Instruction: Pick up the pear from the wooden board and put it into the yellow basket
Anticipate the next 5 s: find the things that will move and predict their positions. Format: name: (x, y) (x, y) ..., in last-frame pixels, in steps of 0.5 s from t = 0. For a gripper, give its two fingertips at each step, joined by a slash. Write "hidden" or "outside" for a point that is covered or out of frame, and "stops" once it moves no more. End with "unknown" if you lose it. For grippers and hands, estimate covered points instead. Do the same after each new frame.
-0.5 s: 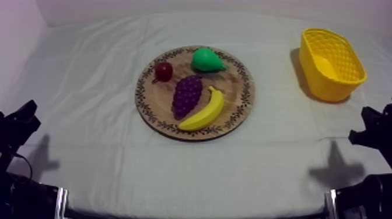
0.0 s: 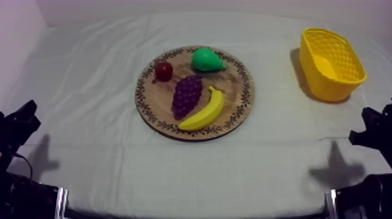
robot's right gripper: (364, 114)/(364, 114) (373, 111)/(373, 111) (378, 107)/(378, 107) outside (391, 15)/(391, 15) outside outside (275, 16)/outside (240, 36)/(255, 10) (213, 58)/(227, 32) (200, 69)/(214, 45)

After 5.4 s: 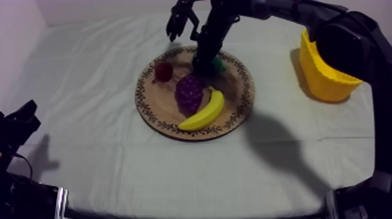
green pear: (208, 62) (209, 62) (232, 39) (291, 8) (330, 15) (332, 50) (333, 67) (329, 63) (327, 61) (329, 64) (330, 65)
robot's right gripper: (196, 73)/(211, 50) (203, 70)/(214, 55) (224, 53)/(235, 39) (282, 8)/outside (324, 18)/(341, 15) (327, 39)/(349, 37) (335, 29)/(355, 30) (353, 26)/(358, 26) (374, 58)/(376, 58) (361, 104)/(363, 104) (353, 115)/(354, 115)

